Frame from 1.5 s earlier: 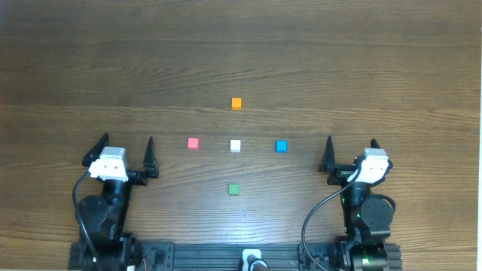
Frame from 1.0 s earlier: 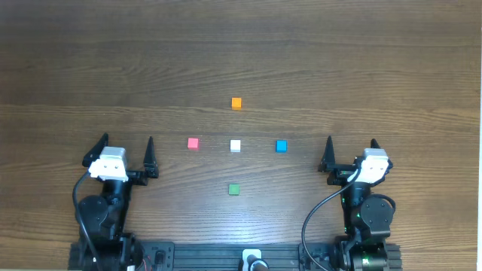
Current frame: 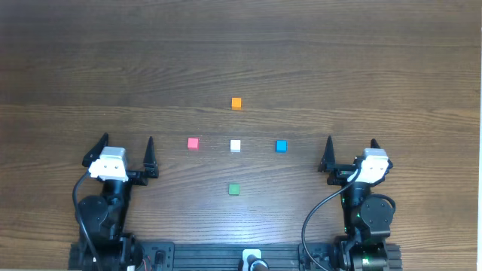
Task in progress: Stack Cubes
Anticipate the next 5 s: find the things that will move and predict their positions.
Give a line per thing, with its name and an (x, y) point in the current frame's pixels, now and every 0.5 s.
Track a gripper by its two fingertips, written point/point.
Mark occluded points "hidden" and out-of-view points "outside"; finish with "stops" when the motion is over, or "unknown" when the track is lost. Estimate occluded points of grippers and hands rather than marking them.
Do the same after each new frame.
left gripper: (106, 133)/(151, 136) (125, 132)/(168, 133) (143, 131)/(185, 129) (160, 131)/(200, 128) (168, 136)/(203, 135) (177, 142)/(207, 142) (186, 144)/(201, 144) (189, 143)/(200, 143) (200, 139)/(212, 139) (225, 136)/(237, 136) (230, 140)/(242, 140)

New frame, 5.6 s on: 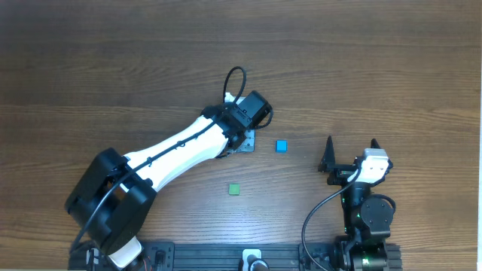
left gripper: (230, 141)/(242, 141) (230, 141)/(241, 141) (230, 142)/(241, 142) (230, 142)/(241, 142) (229, 138)/(241, 138) (228, 123)/(243, 123) (227, 108)/(244, 108) (228, 102)/(244, 102) (231, 104)/(243, 104) (236, 113)/(248, 113) (230, 132)/(241, 132)

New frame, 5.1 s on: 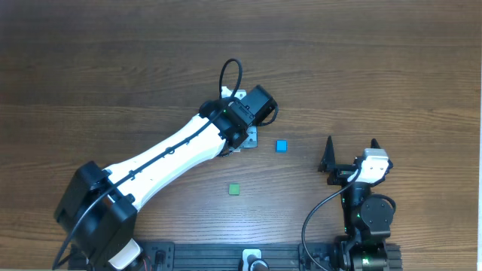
left gripper: (229, 136)/(240, 136) (229, 137)/(241, 137) (230, 137)/(241, 137) (229, 137)/(241, 137) (225, 133)/(243, 132) (176, 116)/(211, 112) (118, 119)/(161, 114) (102, 132)/(146, 129) (104, 131)/(148, 133) stops

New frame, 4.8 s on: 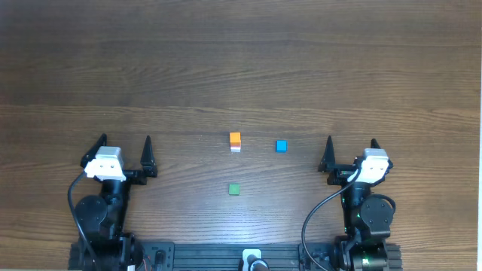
right gripper: (330, 135)/(374, 139) (327, 134)/(369, 135) (279, 140)/(313, 129) (242, 179)/(282, 176) (209, 195)/(252, 195) (209, 193)/(252, 193) (210, 190)/(253, 191) (212, 189)/(254, 190) (221, 189)/(247, 190) (228, 189)/(240, 190) (229, 188)/(240, 189)

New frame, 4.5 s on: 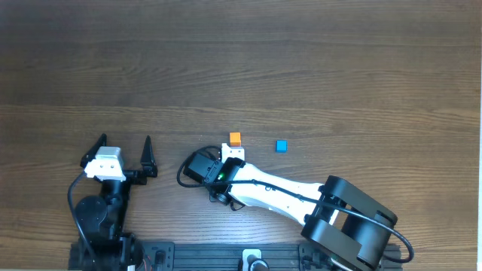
right gripper: (228, 189)/(240, 190) (229, 188)/(240, 189) (229, 188)/(241, 189) (229, 179)/(240, 180) (224, 139)/(235, 140) (224, 131)/(236, 132) (226, 131)/(237, 132) (227, 132)/(239, 132) (228, 132)/(240, 133) (225, 132)/(246, 133) (226, 132)/(263, 134)

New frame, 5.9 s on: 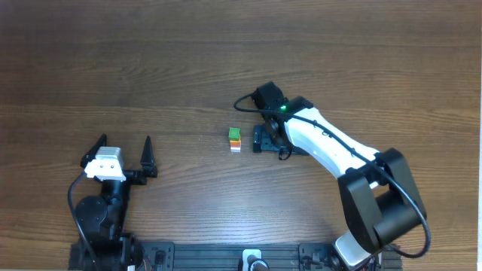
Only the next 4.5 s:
right gripper: (258, 142)/(300, 145) (263, 142)/(300, 145) (274, 144)/(289, 145) (276, 145)/(288, 146) (272, 142)/(283, 142) (251, 129)/(262, 130) (235, 129)/(247, 130) (227, 129)/(238, 129) stops

